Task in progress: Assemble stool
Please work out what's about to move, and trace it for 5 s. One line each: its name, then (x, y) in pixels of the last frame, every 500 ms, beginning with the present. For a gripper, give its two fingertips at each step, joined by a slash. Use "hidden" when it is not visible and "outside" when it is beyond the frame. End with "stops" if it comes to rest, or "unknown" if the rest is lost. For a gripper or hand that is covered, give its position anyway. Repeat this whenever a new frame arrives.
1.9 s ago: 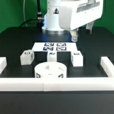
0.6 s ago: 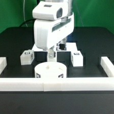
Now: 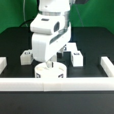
round white stool seat: (51, 72) (51, 72) (53, 72) (65, 72) (76, 72) (87, 72) (92, 72) (93, 72) (93, 72) stops
gripper: (50, 67)/(58, 59) (51, 72)/(59, 64) (53, 70)/(57, 66) (53, 70)/(57, 66) (71, 71)/(74, 66) (88, 71)/(90, 66) (94, 72)/(97, 68) (93, 74)/(97, 66) (90, 67)/(94, 58) (76, 56)/(84, 49) (76, 56)/(84, 50)

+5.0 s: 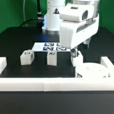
white stool leg: (77, 58) (77, 58) (77, 58) (77, 58) (77, 58) (77, 58) (77, 58) (78, 55) (80, 49) (83, 46) (85, 46)
gripper: (76, 56)/(84, 50) (70, 56)/(86, 52) (70, 55)/(89, 55) (70, 56)/(88, 55) (68, 55)/(86, 55) (68, 57)/(86, 56) (73, 58)/(83, 58) (74, 57)/(83, 57) (75, 43)/(85, 42) (78, 47)/(88, 46) (80, 42)/(90, 41)

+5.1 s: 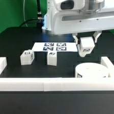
white stool leg: (86, 46) (94, 46) (95, 49) (102, 56) (103, 56) (103, 56) (104, 56) (103, 59) (103, 61) (104, 62) (105, 63)
gripper: (80, 43)/(91, 42) (88, 41)/(99, 39) (90, 45)/(102, 44) (96, 51)/(107, 50) (98, 53)/(110, 52) (98, 53)/(109, 52) (97, 52)/(109, 51) (96, 54)/(107, 53) (96, 58)/(107, 56) (96, 58)/(108, 56) (91, 55)/(113, 53)

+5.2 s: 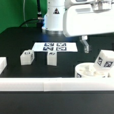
round white stool seat: (91, 72) (91, 72) (91, 72) (91, 72) (92, 72) (92, 72) (93, 71) stops
white stool leg: (105, 63) (105, 63) (105, 63) (105, 63) (105, 62) (104, 62) (103, 62) (102, 61) (100, 61) (102, 60) (104, 59)
gripper: (92, 51)/(113, 48) (92, 51)/outside (92, 54)/(113, 50) (94, 56)/outside (96, 57)/(111, 54) (98, 56)/(109, 54) (97, 55)/(110, 55) (98, 54)/(109, 55) (98, 53)/(108, 55) (106, 53)/(110, 55) (109, 53)/(107, 56)

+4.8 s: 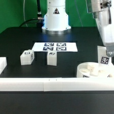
white stool leg: (105, 59) (103, 59) (102, 59) (103, 58) stops
gripper: (109, 52)/(111, 55) (112, 53)/(107, 55) outside/(108, 52) outside/(110, 47) (107, 44)/outside (105, 44)/outside (99, 43)/outside (98, 47)/outside (94, 52)/(111, 48) (98, 55)/(109, 52) (99, 55)/(109, 53)

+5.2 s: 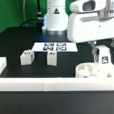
white stool leg: (103, 59) (105, 59) (106, 59) (106, 60) (107, 60) (108, 61) stops
gripper: (98, 54)/(109, 53) (100, 54)/(112, 55) (101, 53)/(111, 55) (105, 53)/(110, 56) (108, 53)/(108, 57) (110, 47)/(113, 52) (106, 47)/outside (106, 48)/outside (102, 51)/outside (101, 53)/outside (104, 57)/outside

